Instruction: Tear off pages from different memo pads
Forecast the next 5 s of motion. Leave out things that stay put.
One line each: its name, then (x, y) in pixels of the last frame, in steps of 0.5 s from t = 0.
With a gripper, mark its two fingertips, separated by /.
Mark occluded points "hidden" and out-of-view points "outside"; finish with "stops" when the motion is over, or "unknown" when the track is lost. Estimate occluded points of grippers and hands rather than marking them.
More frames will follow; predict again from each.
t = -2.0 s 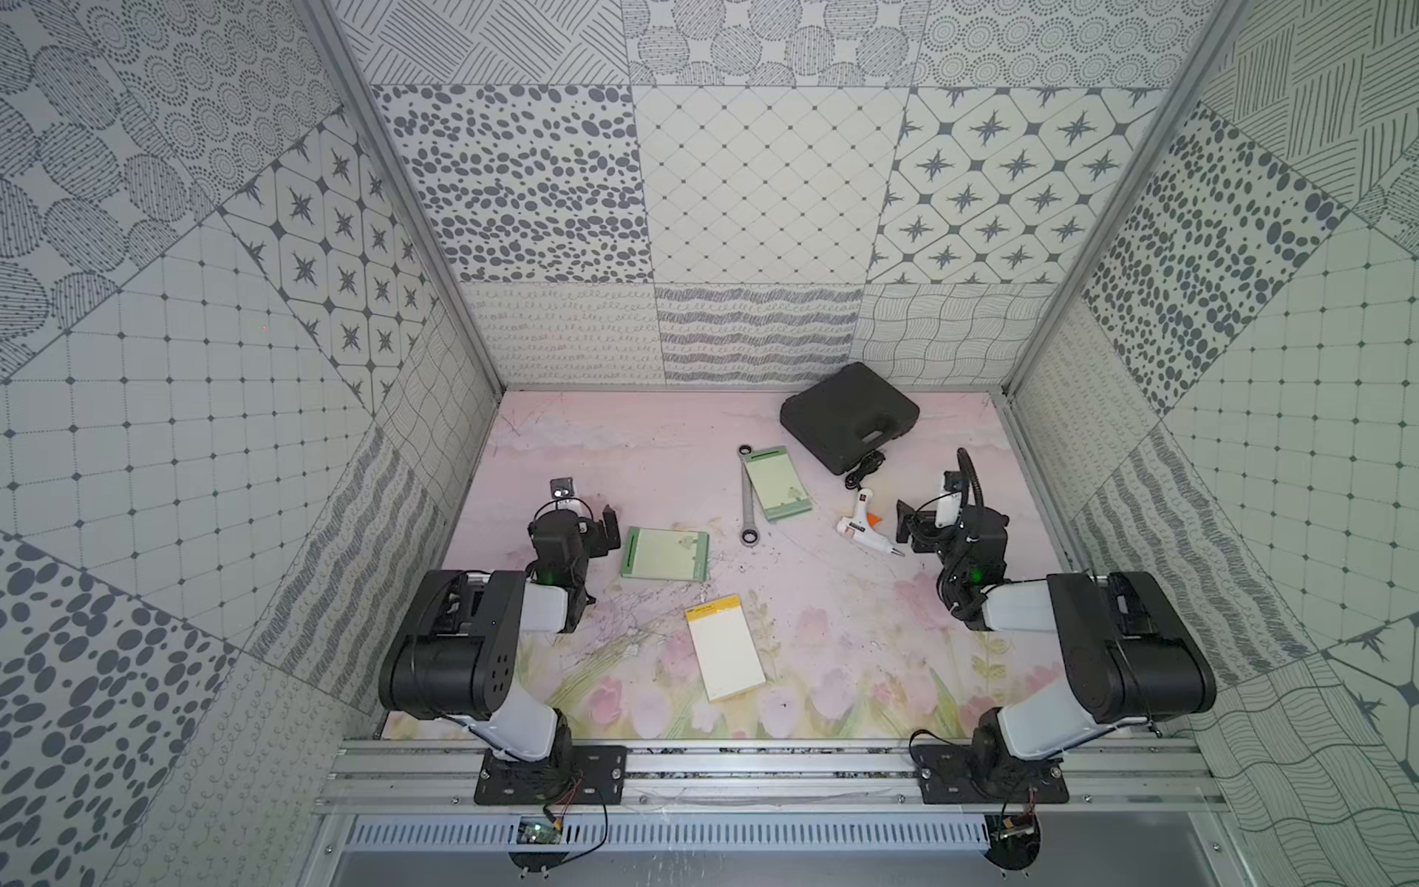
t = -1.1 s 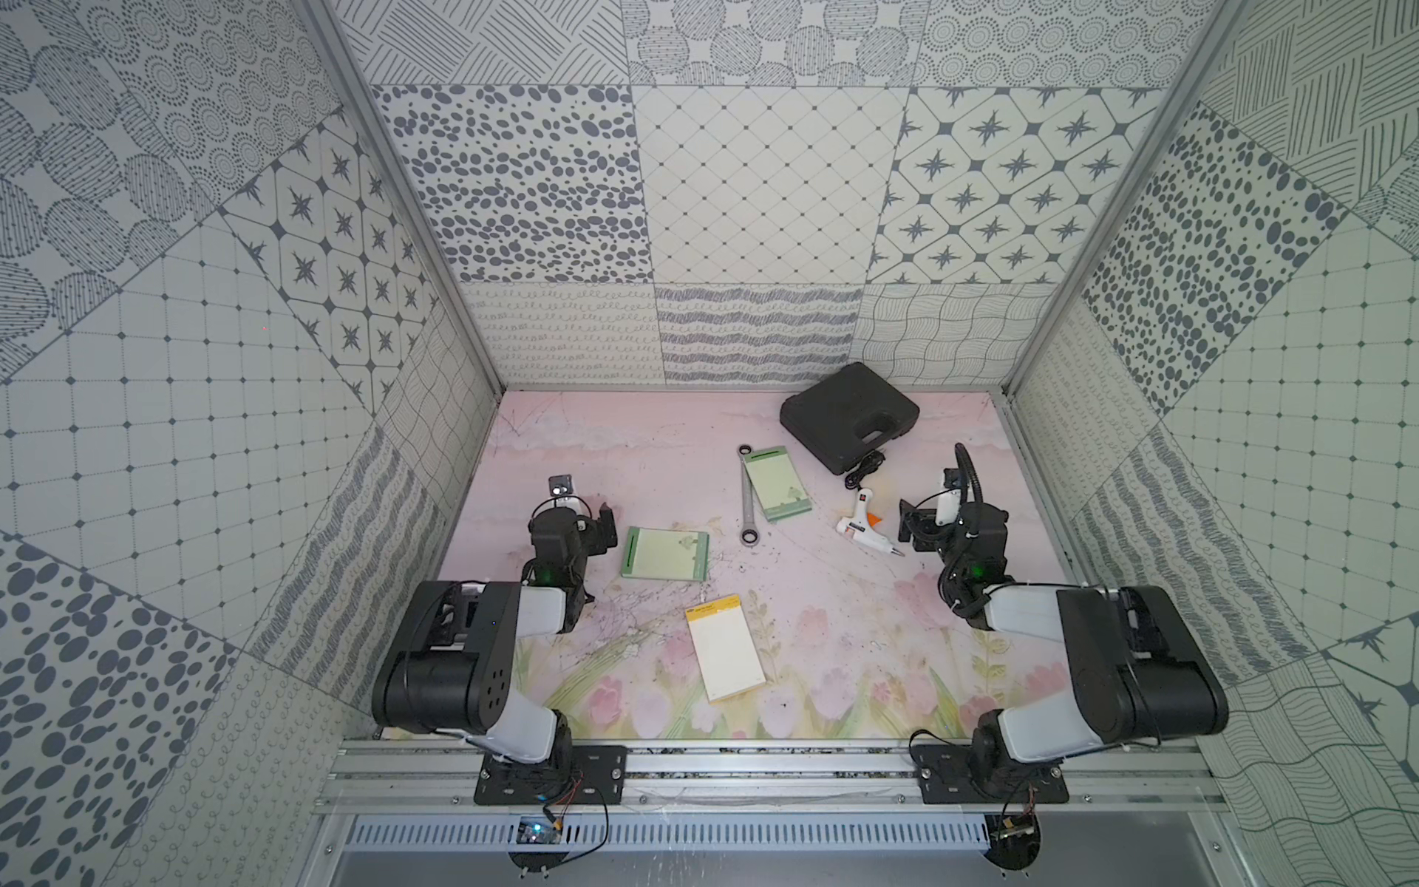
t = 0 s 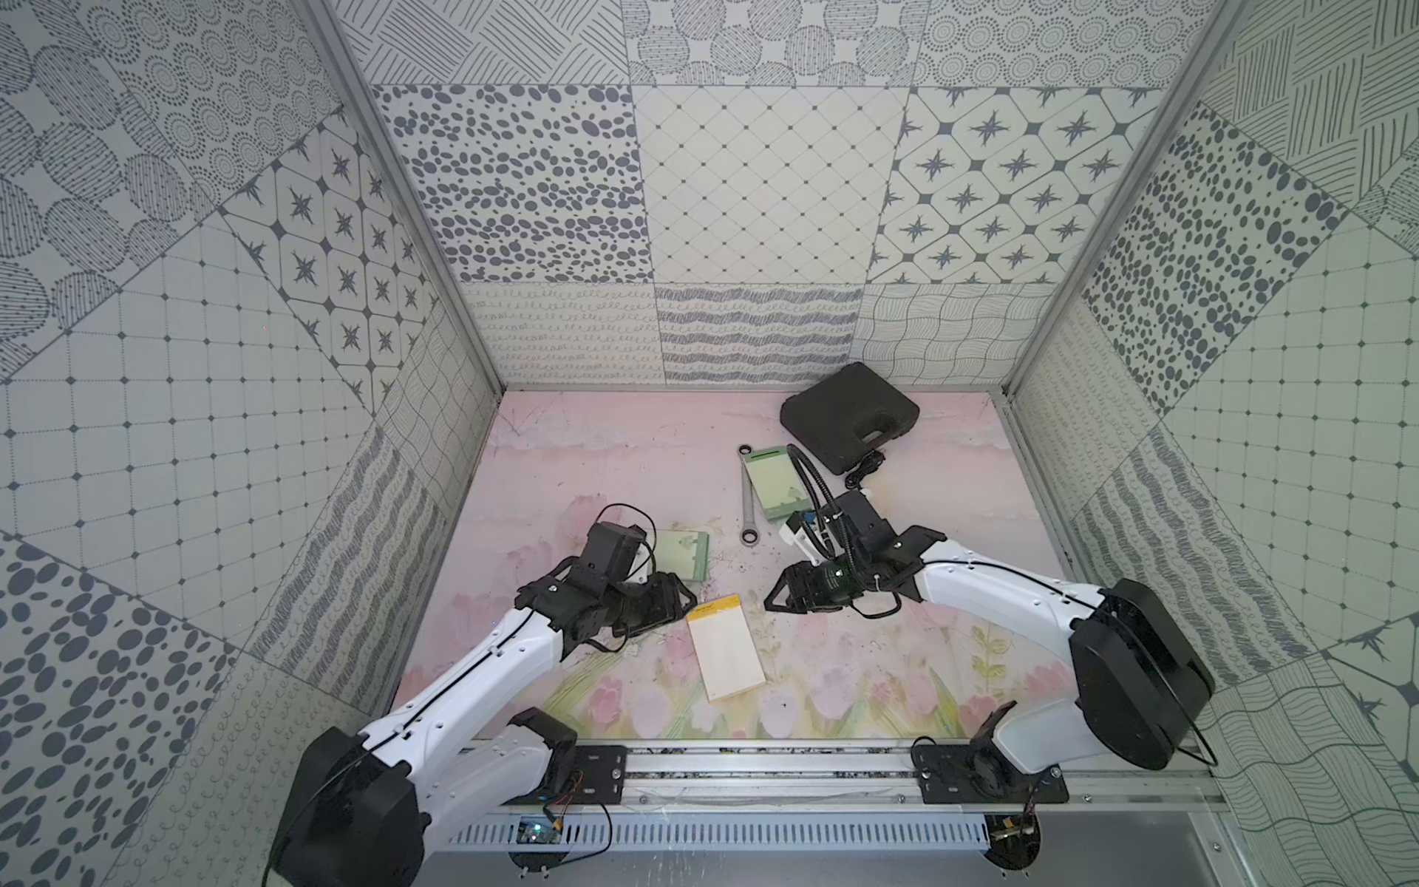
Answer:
white memo pad with yellow binding: (725, 648) (725, 648) (745, 635) (771, 618) (778, 612) stops
robot's left gripper: (668, 610)/(694, 599) (679, 672)/(711, 660) (729, 664)/(758, 653) (767, 646)/(793, 635) (729, 642)/(756, 629) (709, 645)/(732, 634) (717, 645)/(731, 639) (761, 641)/(761, 640) (758, 640)/(760, 639) (754, 628)/(759, 626) (744, 616)/(750, 613)
robot's right gripper: (765, 606)/(786, 606) (760, 623)/(782, 626) (765, 620)/(787, 624) (788, 600)/(808, 605) (794, 612)/(822, 606) (763, 626)/(802, 619) (754, 613)/(792, 611) (768, 616)/(805, 615) (780, 628)/(816, 617) stops

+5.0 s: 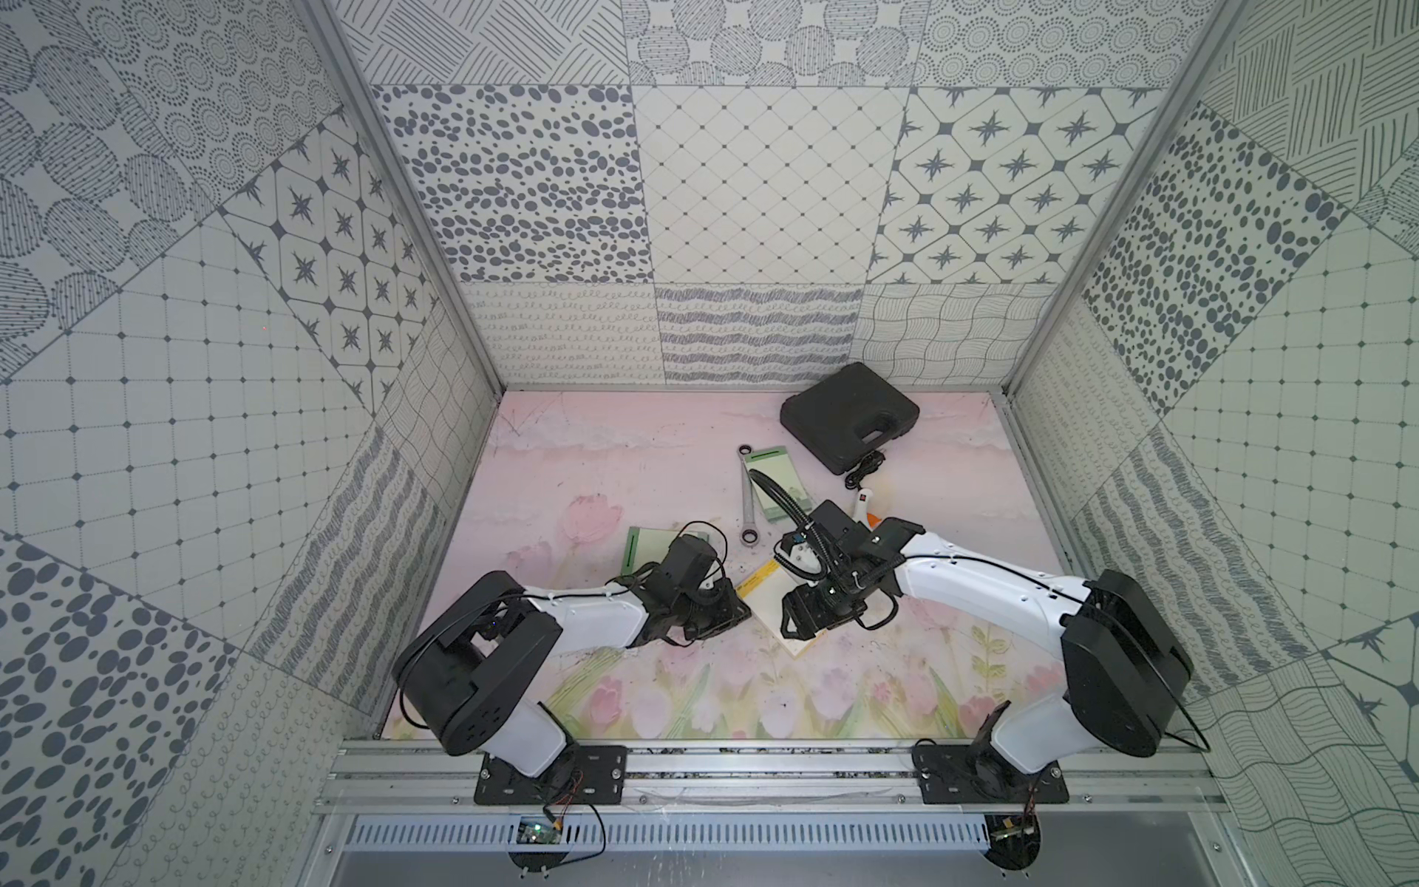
robot's left gripper: (744, 616)/(750, 613) (721, 632)/(734, 626) (718, 635)/(731, 629) (722, 633)/(735, 626) (725, 632)/(739, 625) (727, 631)/(740, 625) (733, 632)/(747, 625) (733, 635)/(746, 628) (740, 636)/(743, 635) stops

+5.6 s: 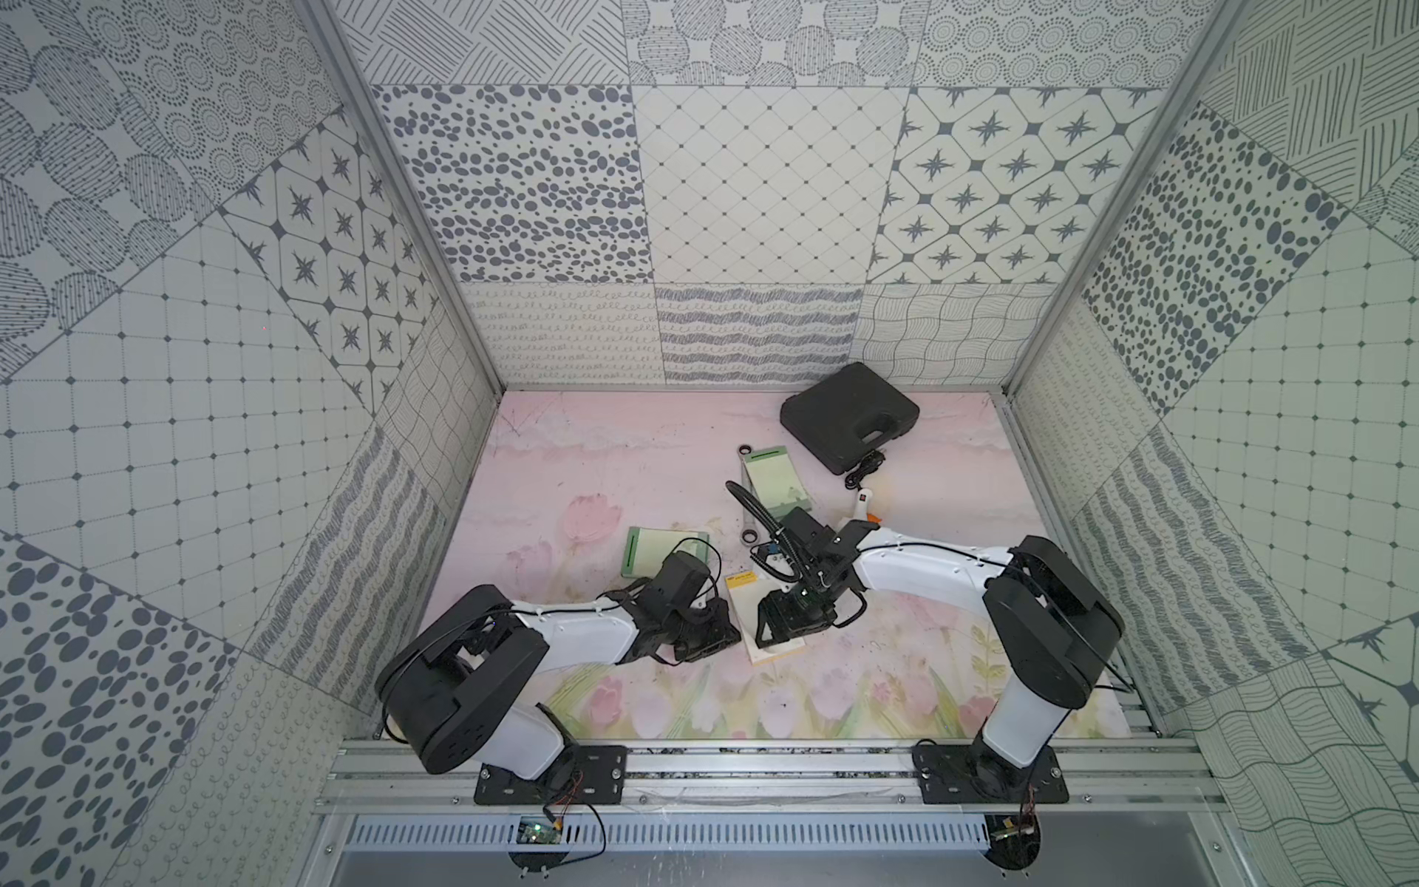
robot's left gripper: (738, 638)/(740, 638) (729, 643)/(736, 640) (733, 645)/(743, 639) (735, 646)/(742, 641) (732, 647)/(737, 644) (724, 647)/(732, 643) (723, 651)/(731, 646) (722, 648)/(729, 644) (706, 651)/(713, 647) (698, 658)/(705, 654) (697, 660)/(704, 656)

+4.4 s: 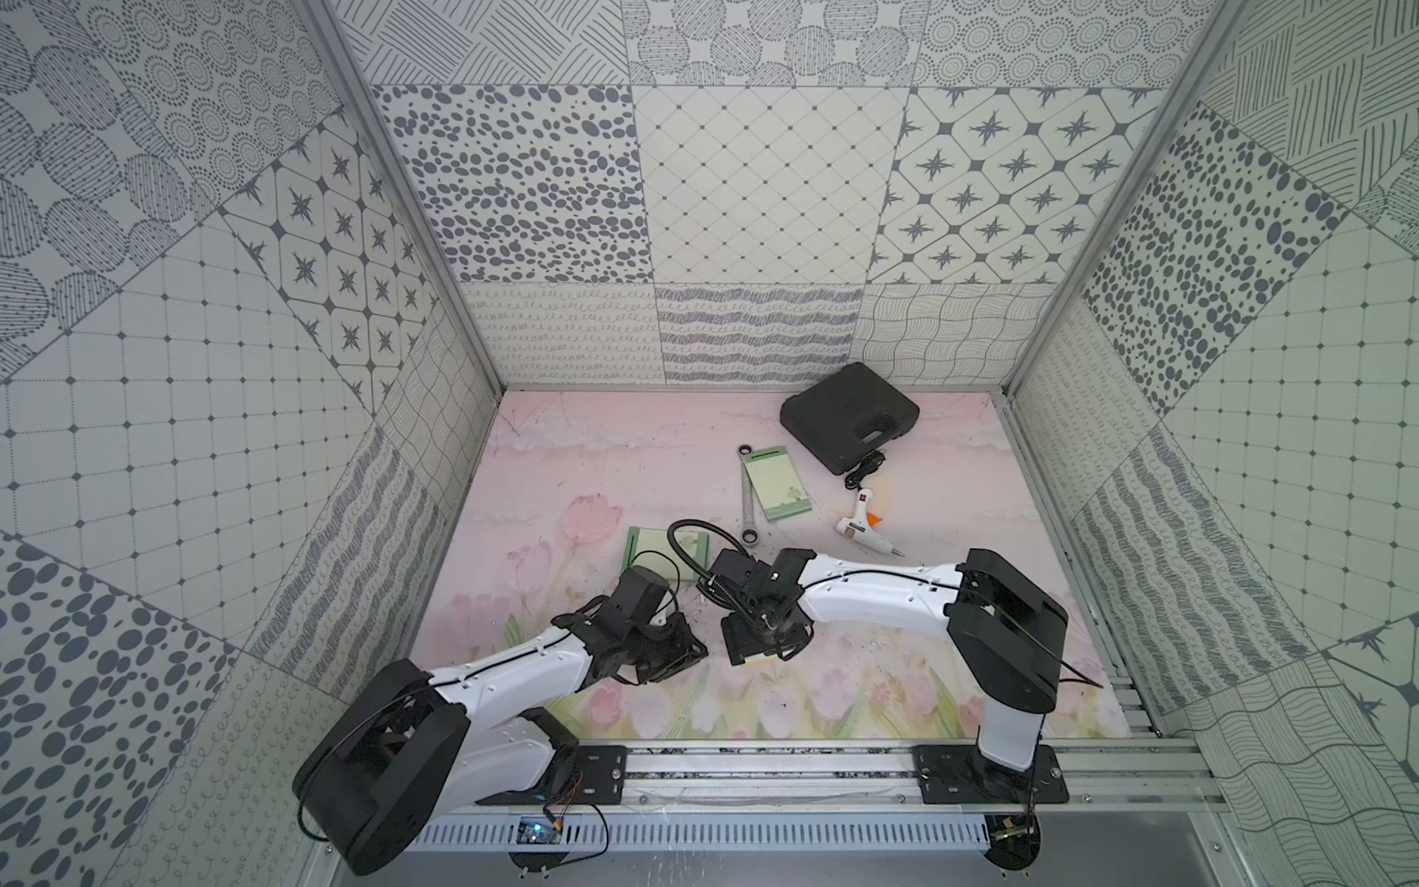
robot's right gripper: (737, 652)/(780, 641) (741, 652)/(779, 642) (747, 651)/(781, 644) (747, 651)/(781, 644) (751, 650)/(779, 642) (744, 651)/(769, 643) (740, 658)/(757, 653) (735, 658)/(749, 654) stops

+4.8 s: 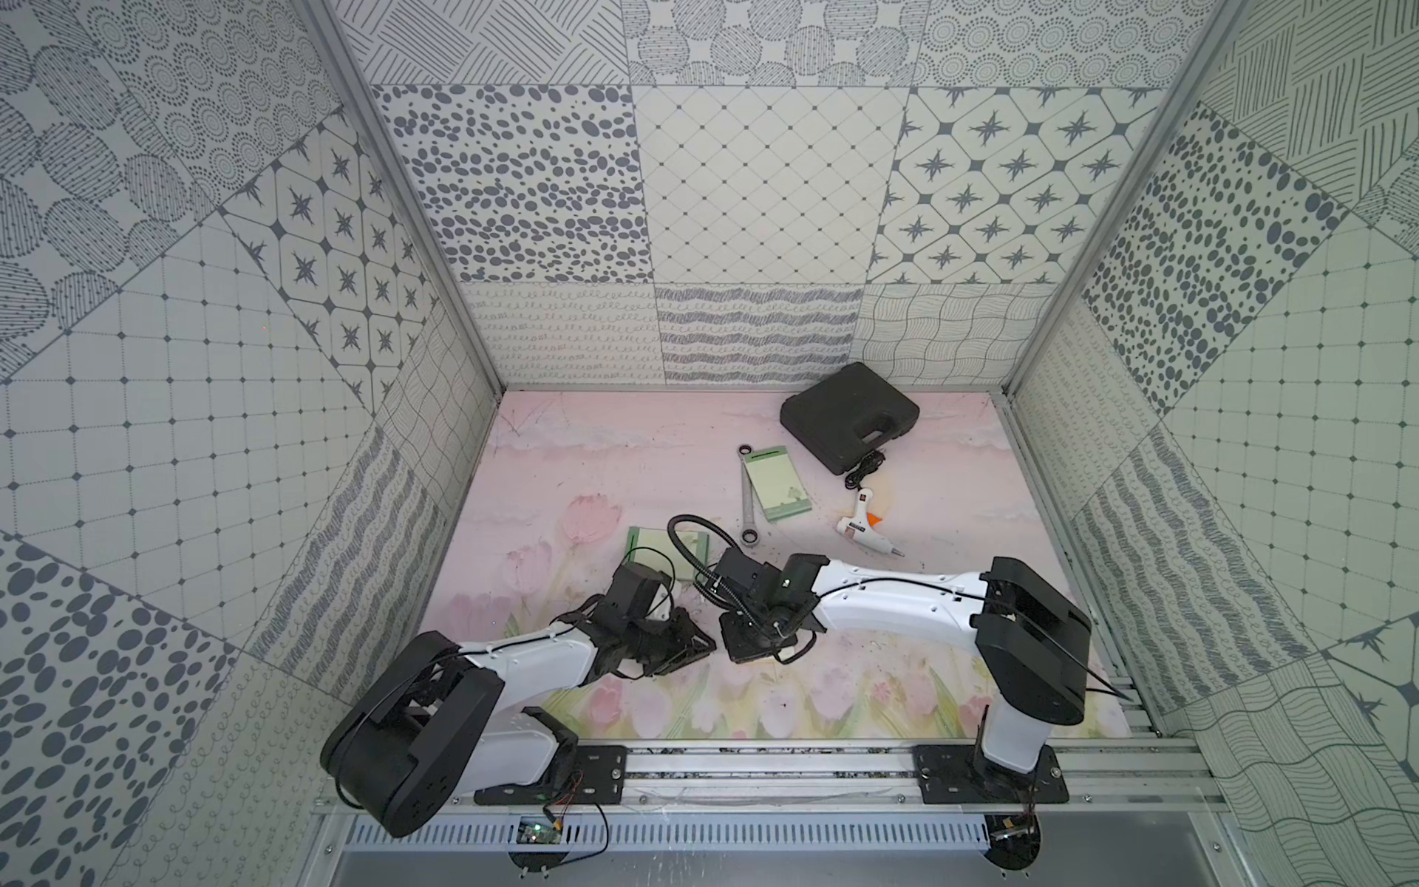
robot's left gripper: (708, 651)/(714, 646) (706, 651)/(712, 647) (708, 651)/(714, 647) (714, 650)/(720, 646) (737, 642)/(744, 637) (755, 629)/(762, 625) (746, 626)/(753, 621) (728, 635)/(735, 630) stops
robot's right gripper: (733, 651)/(743, 649) (735, 659)/(746, 657) (734, 658)/(744, 656) (746, 636)/(773, 635) (773, 615)/(814, 619) (776, 611)/(814, 611) (780, 620)/(806, 612) (769, 643)/(784, 636) (771, 650)/(782, 644) stops

